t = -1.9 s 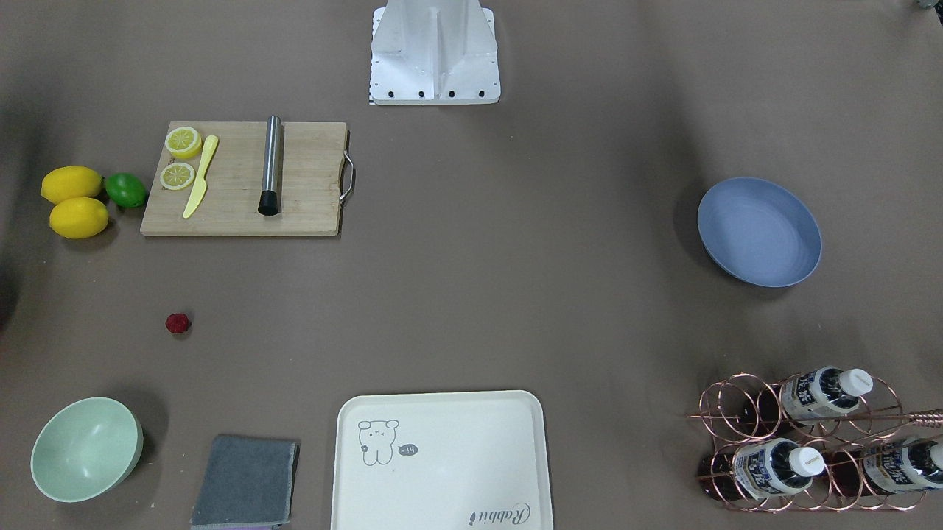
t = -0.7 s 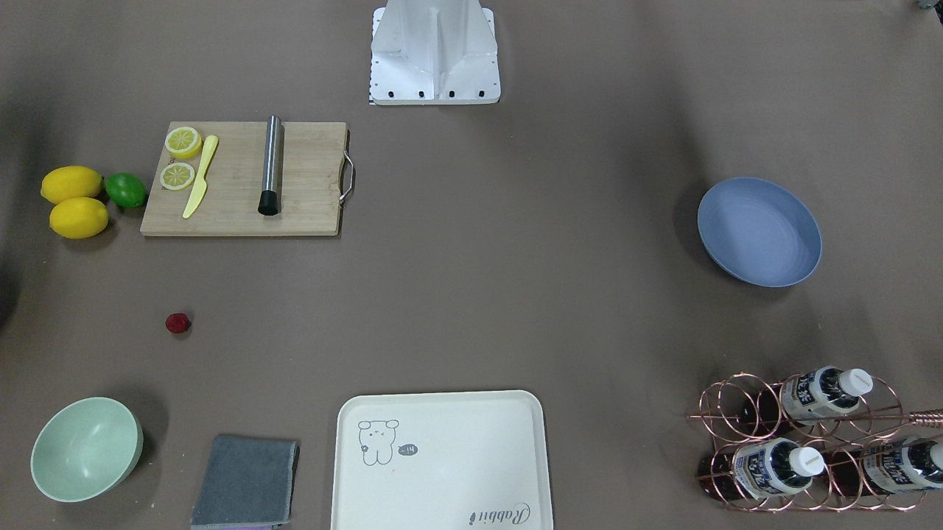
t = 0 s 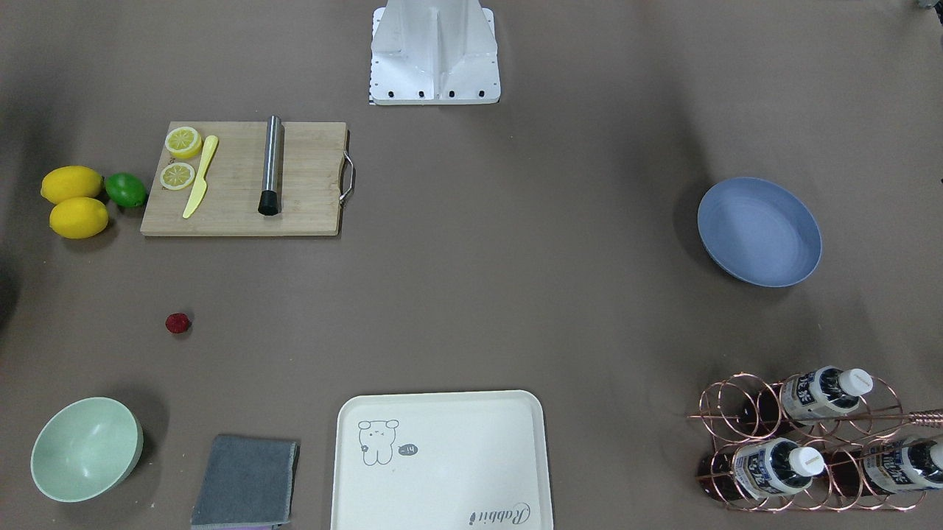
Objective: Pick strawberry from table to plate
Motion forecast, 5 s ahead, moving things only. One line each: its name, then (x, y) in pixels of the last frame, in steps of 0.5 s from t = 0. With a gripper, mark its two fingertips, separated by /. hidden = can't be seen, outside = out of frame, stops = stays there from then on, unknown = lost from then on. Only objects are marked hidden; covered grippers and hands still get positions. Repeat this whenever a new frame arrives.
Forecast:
blue plate: (759, 231) (759, 231) (759, 231) (717, 237) (667, 244) (612, 249) (514, 241) (466, 229) (436, 216) stops
robot's left gripper: outside/(925, 194) (889, 224)/(843, 215) (843, 245)/(804, 236) (808, 242)/(801, 240) (767, 244)/(766, 244) (669, 252)/(667, 252) (557, 236)/(556, 235) (504, 217)/(503, 217) (492, 210)/(491, 209) (492, 208)/(487, 208) (512, 206)/(471, 203)
robot's right gripper: outside outside outside outside outside outside (89, 305)/(24, 318) (150, 303)/(90, 316) (182, 307)/(126, 320) (194, 313)/(143, 325) (198, 314)/(152, 325)

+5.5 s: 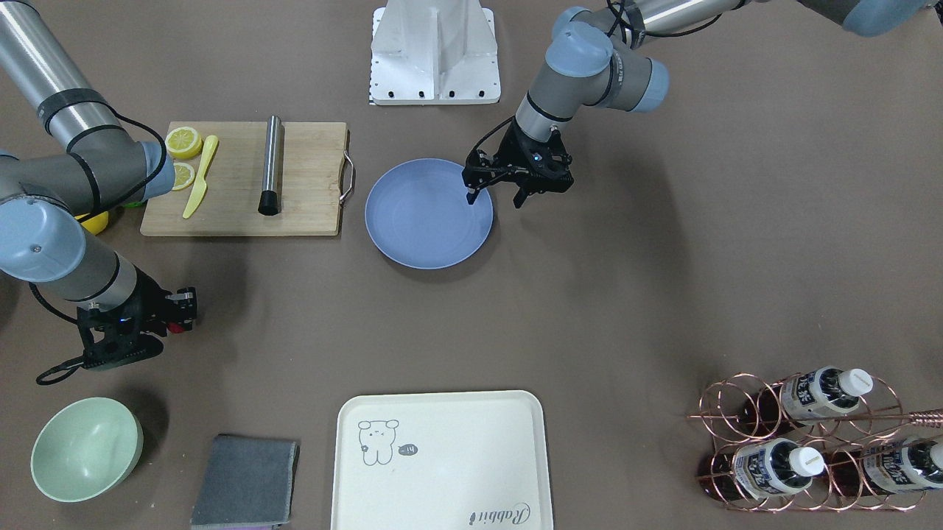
red strawberry: (177, 322) (258, 288) (340, 254) (391, 227) (415, 206) (421, 199) stops
robot's left gripper: (514, 206)/(471, 202) (524, 208)/(480, 204) (626, 234)/(577, 230) (730, 262)/(677, 254) (766, 270)/(713, 261) (776, 264)/(723, 256) (892, 249)/(833, 241) outside outside outside outside
robot's right gripper: (190, 325)/(164, 331) (200, 324)/(181, 329) (324, 276)/(306, 278) (417, 219)/(401, 220) (434, 204)/(419, 205) (439, 204)/(405, 206) (297, 200)/(232, 206) (9, 229)/outside outside outside outside

